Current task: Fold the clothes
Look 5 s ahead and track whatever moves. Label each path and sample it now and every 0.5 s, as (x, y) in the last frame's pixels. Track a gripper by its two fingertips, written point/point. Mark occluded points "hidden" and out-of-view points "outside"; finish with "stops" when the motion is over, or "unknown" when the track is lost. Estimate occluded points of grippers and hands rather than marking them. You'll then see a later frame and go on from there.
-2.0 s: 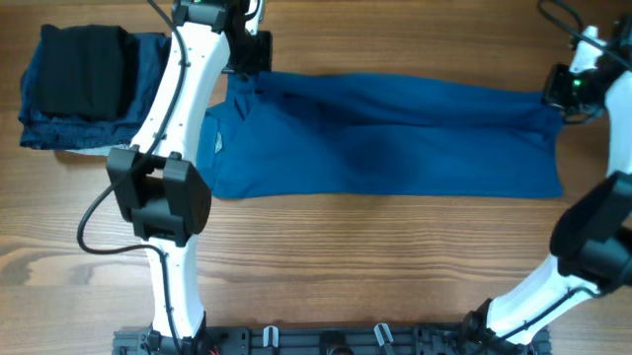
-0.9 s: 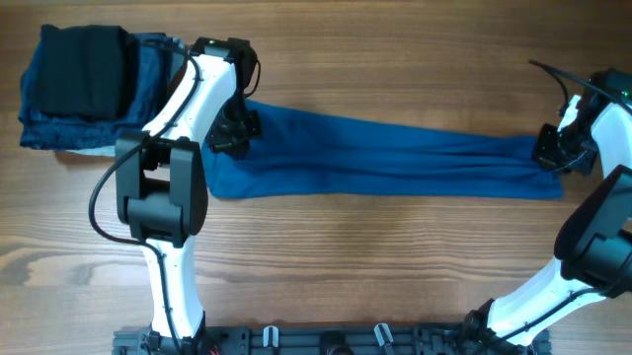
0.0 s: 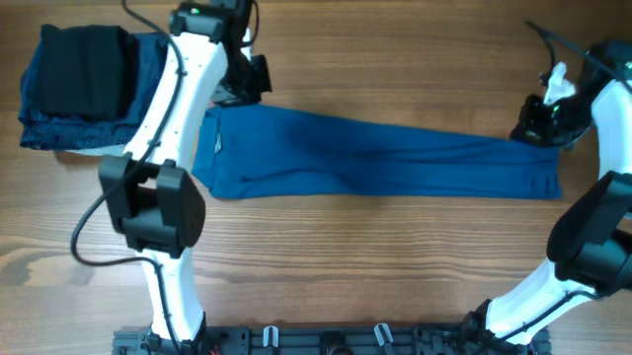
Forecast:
robot's left gripper: (253, 101)/(256, 101) (273, 138)/(273, 138) (280, 112)/(280, 112) (362, 104)/(364, 104) (371, 114)/(371, 114) (319, 55)/(319, 55) (259, 103)/(260, 103) (300, 124)/(303, 123) (301, 135)/(304, 135) stops
robot's right gripper: (511, 136)/(511, 136) (508, 179)/(510, 180) (483, 128)/(489, 131) (454, 163)/(454, 163) (458, 179)/(458, 179) (445, 143)/(446, 143) (358, 139)/(359, 138) (347, 157)/(352, 147) (343, 171)/(345, 168) (353, 194)/(356, 190) (407, 196)/(410, 195)

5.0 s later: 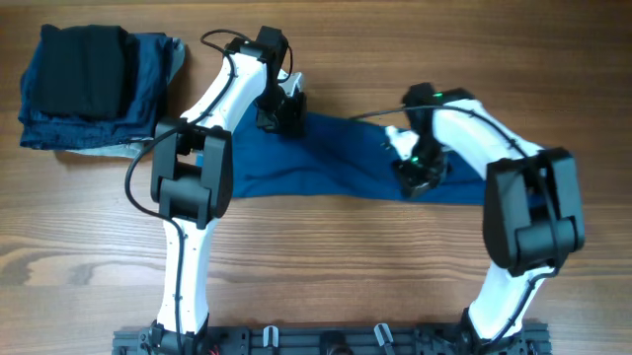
blue shirt: (363, 160) (363, 157) (362, 154) (362, 154) (362, 154) (362, 154) (362, 154) (362, 151) (362, 149) stops
robot's left gripper: (299, 134)/(303, 134) (288, 131)/(291, 130) (287, 131)/(290, 130) (286, 131)/(290, 130) (286, 131)/(290, 130) (286, 131)/(290, 130) (286, 131)/(289, 131) (285, 131)/(286, 131) (285, 128)/(286, 128) (285, 125)/(286, 125) (286, 122)/(286, 122)
robot's right gripper: (407, 196)/(410, 195) (443, 196)/(449, 197) (478, 168)/(483, 171) (495, 147)/(503, 152) (565, 132)/(574, 146) (550, 128)/(554, 143) (549, 129)/(550, 135) (541, 97)/(542, 98) (503, 127)/(503, 127) (500, 153)/(501, 154) (402, 128)/(403, 128)

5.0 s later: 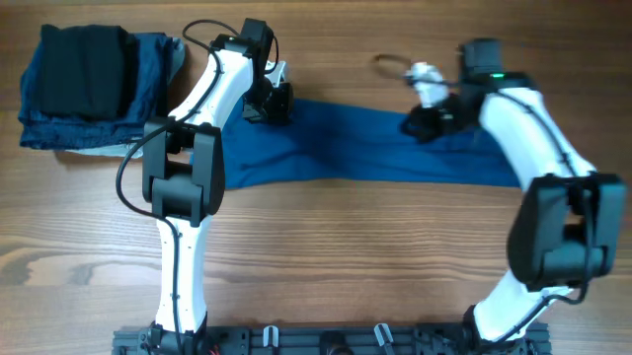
robot's right gripper: (402, 128)/(403, 128) (354, 134)/(355, 134) (350, 129)/(351, 129) (350, 151)/(351, 151) (367, 161)/(368, 161) (381, 151)/(381, 151) (386, 173)/(386, 172) (401, 152)/(401, 151) (404, 143)/(405, 143) (409, 160)/(409, 160) (406, 161)/(424, 160)

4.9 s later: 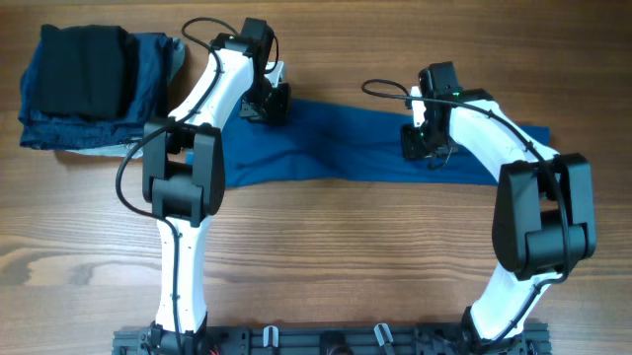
blue shirt: (362, 146) (362, 146) (362, 146) (361, 146) (360, 151) (362, 157) stops
robot's left gripper: (279, 122)/(283, 122) (279, 122)/(284, 122) (279, 122)/(284, 122) (275, 119)/(286, 119) (252, 86)/(279, 84) (231, 84)/(260, 78) (232, 91)/(257, 86) (273, 99)/(282, 98) (244, 97)/(262, 94) stops
robot's right gripper: (404, 154)/(422, 152) (421, 181)/(434, 181) (432, 181)/(455, 184) (443, 169)/(443, 169) (461, 219)/(462, 219) (500, 216)/(514, 226) (513, 172)/(526, 185) (371, 140)/(377, 137) (322, 152)/(340, 131) (318, 164)/(334, 147) (322, 162)/(324, 159)

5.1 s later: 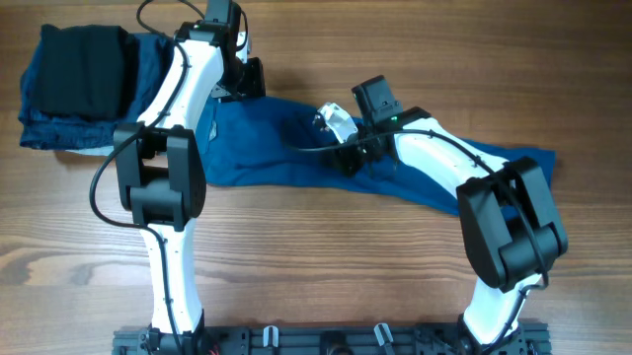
blue shirt: (365, 159) (365, 159) (365, 159) (365, 159) (365, 159) (366, 157) (367, 149) (369, 147) (386, 147) (398, 143) (354, 144)
robot's left gripper: (243, 96)/(263, 93) (243, 94)/(263, 91) (286, 91)/(306, 91) (279, 105)/(302, 105) (277, 106)/(301, 106) (276, 106)/(302, 106) (274, 105)/(302, 106) (266, 99)/(296, 100) (234, 94)/(262, 91) (161, 61)/(195, 50) (159, 63)/(193, 52)
robot's right gripper: (320, 165)/(323, 163) (308, 201)/(331, 178) (475, 140)/(516, 152) (520, 160)/(535, 175) (533, 151)/(549, 166) (535, 156)/(535, 156) (524, 113)/(533, 115) (519, 135)/(551, 142) (544, 147)/(545, 148) (557, 113)/(557, 114) (396, 134)/(397, 134)

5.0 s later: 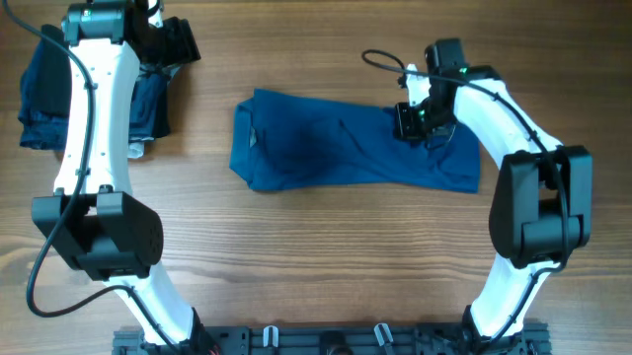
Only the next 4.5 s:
blue shirt: (354, 144) (354, 144) (353, 143) (356, 143) (360, 143) (365, 141) (371, 138) (376, 136) stops
robot's left gripper: (159, 63)/(193, 52) (159, 65)/(194, 53) (159, 66)/(194, 54) (186, 93)/(222, 78) (187, 93)/(223, 78) (186, 92)/(223, 78) (186, 90)/(223, 75) (200, 84)/(221, 75) (341, 100)/(341, 100) (337, 69)/(339, 70)
robot's right gripper: (396, 134)/(397, 134) (405, 112)/(411, 112) (371, 89)/(393, 90) (470, 136)/(504, 145) (468, 143)/(468, 144) (548, 102)/(549, 102) (381, 93)/(381, 93) (330, 112)/(366, 103) (425, 148)/(425, 148) (431, 106)/(432, 106)

